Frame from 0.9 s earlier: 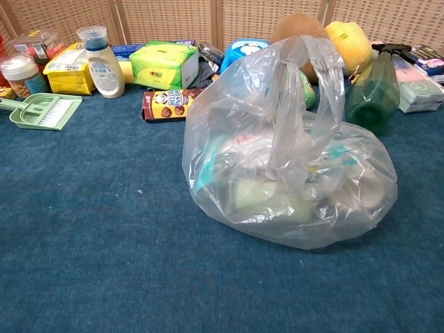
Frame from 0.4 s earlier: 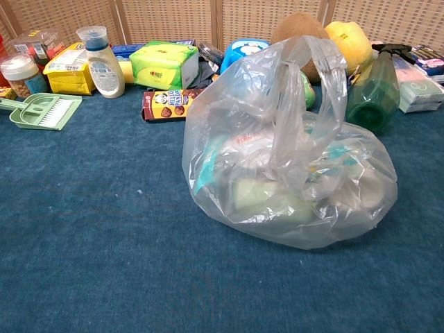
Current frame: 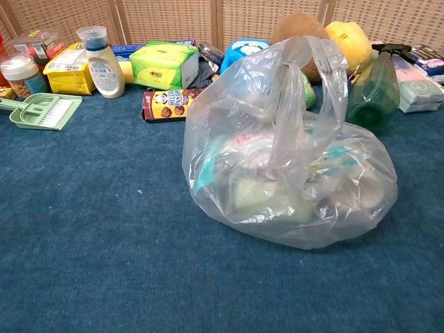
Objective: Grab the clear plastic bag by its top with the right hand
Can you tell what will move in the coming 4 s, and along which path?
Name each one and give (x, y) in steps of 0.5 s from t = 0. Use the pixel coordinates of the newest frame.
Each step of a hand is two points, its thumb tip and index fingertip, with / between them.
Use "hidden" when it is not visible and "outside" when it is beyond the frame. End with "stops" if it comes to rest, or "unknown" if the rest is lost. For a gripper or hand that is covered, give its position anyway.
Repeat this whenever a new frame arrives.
clear plastic bag with items inside: (286, 155) (286, 155) (286, 155) (285, 158) (282, 160) (282, 148) (297, 110) (346, 106) (375, 104)
right five-fingered robot hand: outside (442, 53)/(408, 75) (355, 67)/(325, 92) (290, 44)/(267, 91) (233, 18)/(203, 80) (239, 0)/(165, 37) outside outside outside

